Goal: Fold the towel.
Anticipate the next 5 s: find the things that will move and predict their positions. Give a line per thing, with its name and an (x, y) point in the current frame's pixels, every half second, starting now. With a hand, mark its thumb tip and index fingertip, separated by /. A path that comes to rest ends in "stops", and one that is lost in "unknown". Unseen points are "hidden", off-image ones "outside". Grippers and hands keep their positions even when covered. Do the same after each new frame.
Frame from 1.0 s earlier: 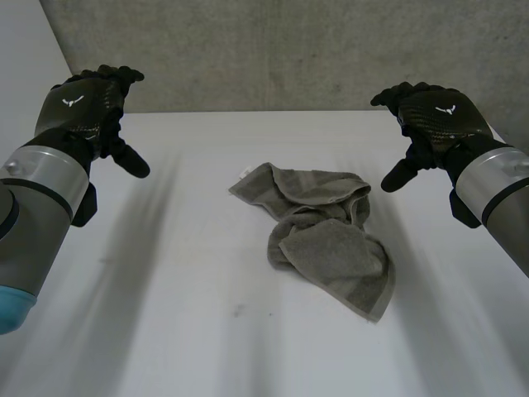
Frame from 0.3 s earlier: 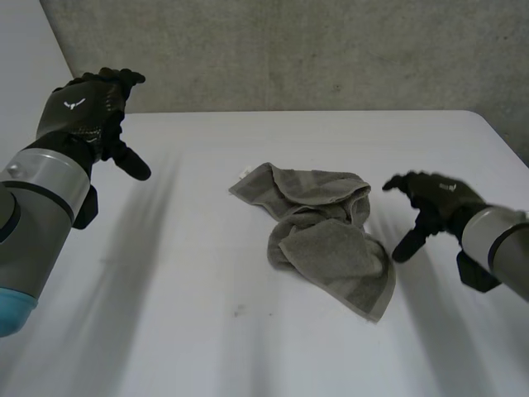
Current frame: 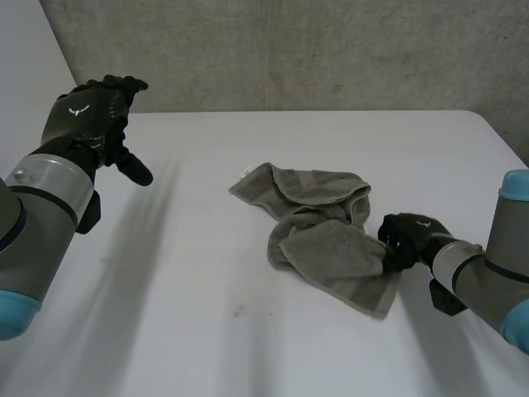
gray towel: (323, 230) (354, 218) (355, 254) (328, 226) (286, 229) (279, 227) (281, 220) (224, 204) (212, 190) (232, 194) (298, 264)
left robot hand: (148, 180)/(145, 86) (203, 175)/(210, 86) (303, 255)/(325, 205) (220, 146)/(227, 122) (148, 153)/(154, 130) (140, 175)/(146, 155) (148, 194)/(154, 179) (129, 118)/(141, 107) (114, 86)/(130, 73) (100, 116)/(112, 103) (118, 260)/(125, 246)
right robot hand: (386, 264)/(383, 241) (394, 184)/(380, 168) (390, 223)/(368, 199) (403, 188)/(389, 170) (383, 181)/(372, 166) (394, 206)/(376, 175) (415, 237)/(389, 185) (381, 245)/(356, 178) (321, 283)/(309, 224) (399, 255)/(391, 237) (453, 280)/(430, 264)

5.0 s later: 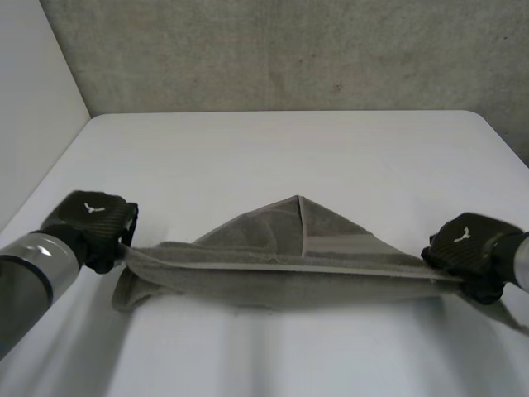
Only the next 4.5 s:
gray towel: (298, 264) (268, 96) (271, 106) (295, 233) (301, 247) (301, 233) (301, 229) (301, 230) (343, 236) (341, 240)
left robot hand: (118, 260)/(125, 246) outside outside (112, 285)/(120, 275) (133, 247)/(142, 237) (158, 201)/(169, 189) (161, 190)/(173, 158) (147, 203)/(162, 139) (147, 207)/(163, 133) (146, 208)/(162, 132)
right robot hand: (453, 280)/(430, 264) outside outside (463, 325)/(437, 309) (445, 279)/(423, 263) (423, 221)/(406, 206) (430, 226)/(412, 196) (456, 274)/(432, 217) outside (350, 180)/(325, 158)

